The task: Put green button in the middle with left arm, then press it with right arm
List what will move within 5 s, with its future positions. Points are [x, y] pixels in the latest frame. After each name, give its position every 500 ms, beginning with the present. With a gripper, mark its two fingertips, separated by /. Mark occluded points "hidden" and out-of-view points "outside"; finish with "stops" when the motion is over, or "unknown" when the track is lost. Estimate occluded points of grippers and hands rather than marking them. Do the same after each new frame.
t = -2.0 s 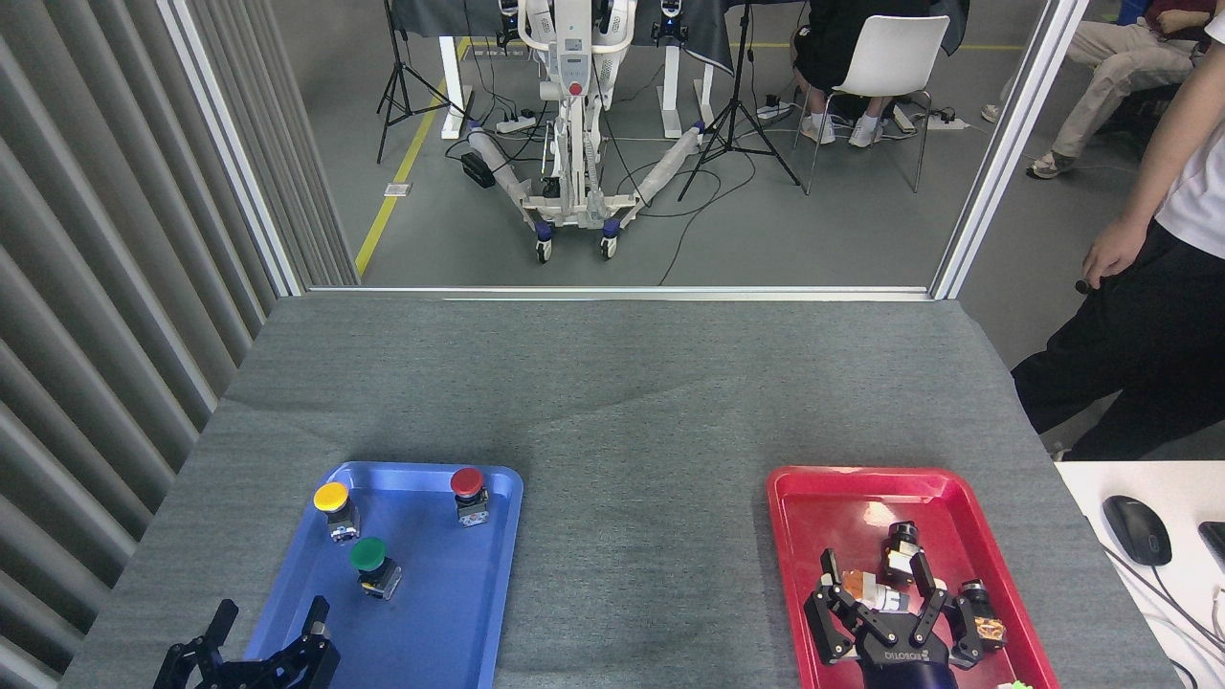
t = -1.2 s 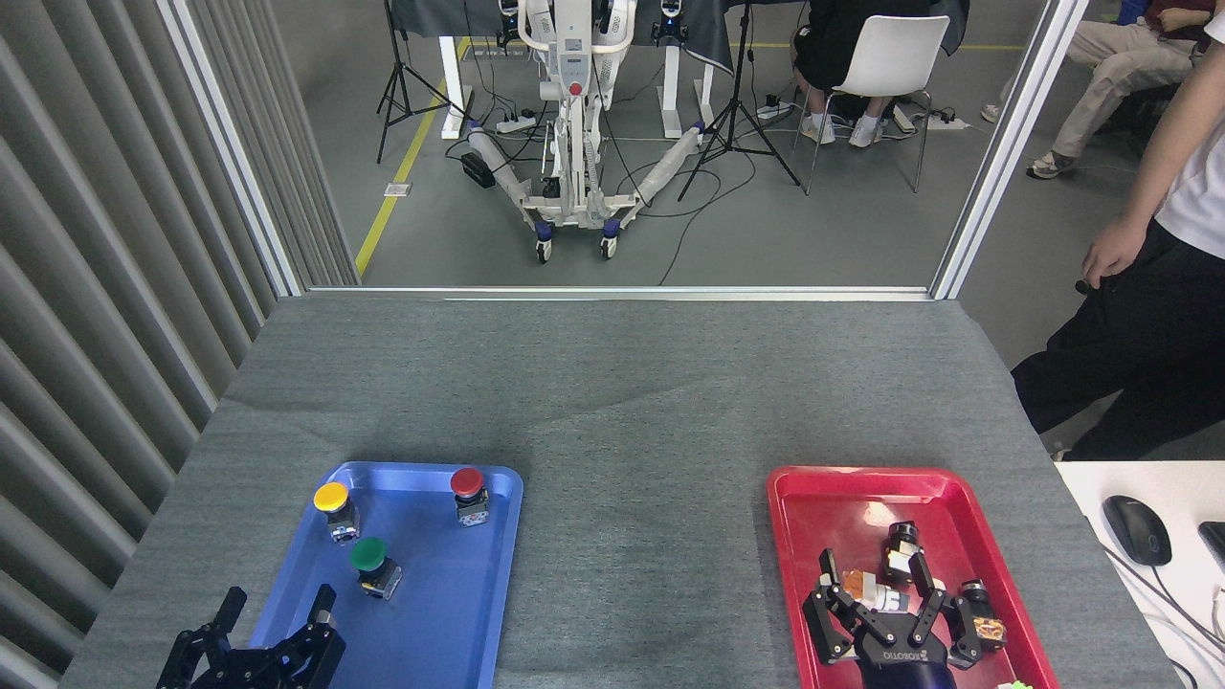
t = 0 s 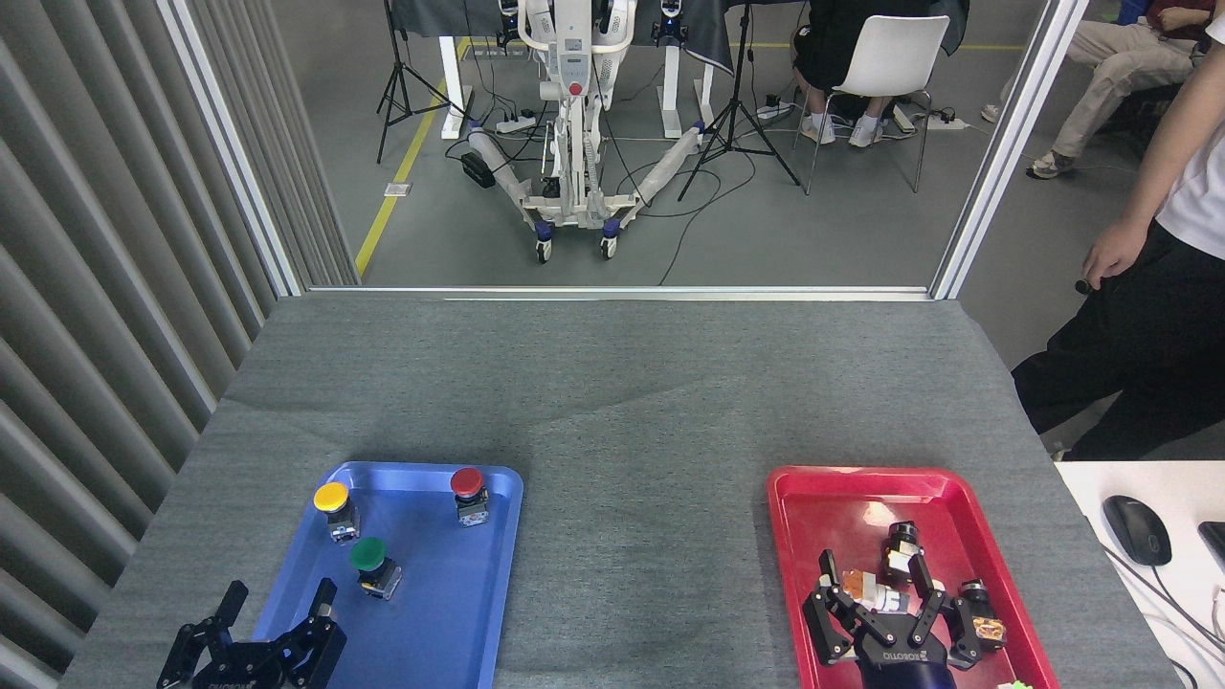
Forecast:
green push button: [375, 568] [375, 568] [375, 568] [375, 568] [375, 568] [375, 568] [372, 568] [381, 549] [471, 537] [620, 553] [674, 569]
robot's left gripper: [241, 576]/[323, 573] [242, 571]/[323, 569] [242, 574]/[323, 572] [295, 591]/[374, 595] [331, 579]/[405, 584] [329, 561]/[400, 566] [359, 549]/[383, 551] [388, 521]/[388, 521] [488, 517]/[488, 517] [641, 540]/[641, 540] [689, 558]/[689, 558]

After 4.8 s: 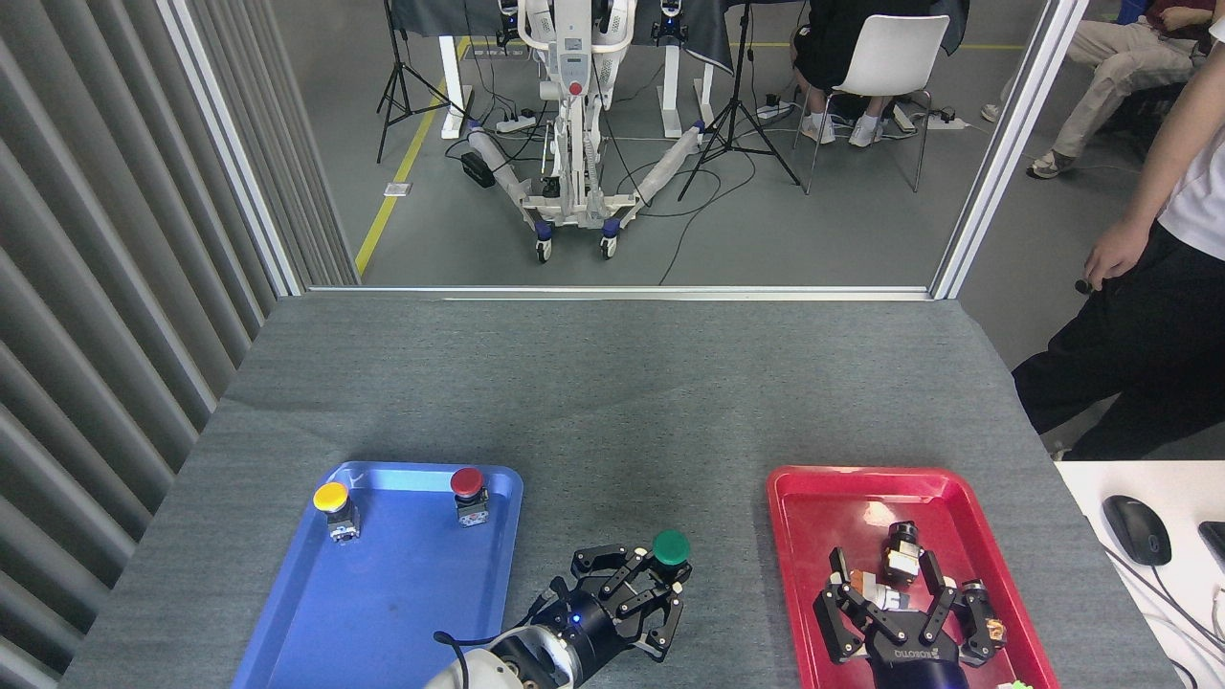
green push button: [668, 561] [680, 579] stops
robot's left gripper: [681, 549]/[681, 549] [691, 566]/[691, 567] [650, 551]/[708, 598] [585, 535]/[651, 578] [214, 547]/[301, 539] [238, 563]/[315, 565] [242, 560]/[316, 562] [241, 563]/[315, 565] [241, 565]/[315, 567] [241, 562]/[315, 565] [236, 571]/[312, 576]
robot's right gripper: [921, 550]/[837, 549] [911, 547]/[829, 547] [916, 543]/[833, 541] [915, 538]/[838, 537] [859, 527]/[835, 528] [739, 533]/[738, 533] [679, 554]/[679, 554] [671, 571]/[671, 571] [675, 560]/[672, 561] [792, 509]/[715, 528] [864, 522]/[787, 527]

